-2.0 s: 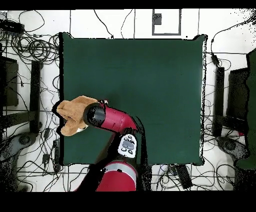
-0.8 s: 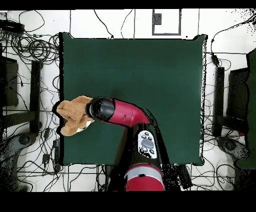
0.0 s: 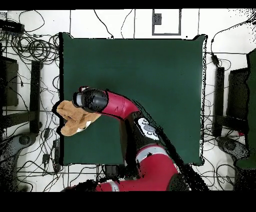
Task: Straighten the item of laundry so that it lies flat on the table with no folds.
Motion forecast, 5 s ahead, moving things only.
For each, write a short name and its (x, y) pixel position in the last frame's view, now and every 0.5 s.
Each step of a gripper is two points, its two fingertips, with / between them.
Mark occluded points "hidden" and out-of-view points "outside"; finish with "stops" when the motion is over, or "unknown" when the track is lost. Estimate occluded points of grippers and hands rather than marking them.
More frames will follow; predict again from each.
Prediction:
tan towel: (78, 114) (79, 115) (80, 116) (81, 119) stops
gripper: (84, 93)/(85, 101) (80, 89)/(81, 97) (80, 96)/(82, 104) (82, 101)/(85, 107) (84, 97)/(90, 101) (96, 87)/(102, 91) (115, 82)/(119, 88) (119, 86)/(122, 93) (104, 89)/(107, 96) (90, 89)/(93, 96) (79, 87)/(82, 95)

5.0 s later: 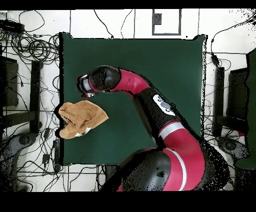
tan towel: (81, 119) (81, 119) (82, 119) (84, 119) (89, 119) stops
gripper: (77, 87)/(80, 95) (65, 91)/(68, 98) (59, 104)/(63, 111) (67, 119)/(72, 124) (77, 110)/(83, 114) (91, 95)/(97, 99) (97, 91)/(102, 97) (98, 88)/(101, 95) (88, 97)/(90, 104) (70, 104)/(74, 112) (67, 109)/(71, 116)

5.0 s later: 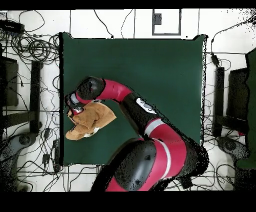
gripper: (67, 109)/(71, 116) (79, 106)/(85, 110) (88, 97)/(95, 100) (102, 91)/(108, 95) (91, 95)/(94, 102) (69, 106)/(72, 114) (52, 122)/(57, 129) (44, 136)/(51, 141) (55, 149)/(61, 153) (65, 147)/(71, 151) (64, 146)/(70, 149)

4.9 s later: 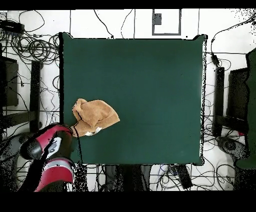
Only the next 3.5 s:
gripper: (65, 146)/(71, 149) (64, 143)/(70, 147) (64, 142)/(69, 147) (66, 140)/(69, 146) (73, 132)/(77, 139) (76, 132)/(79, 138) (77, 131)/(81, 137) (78, 130)/(83, 136)

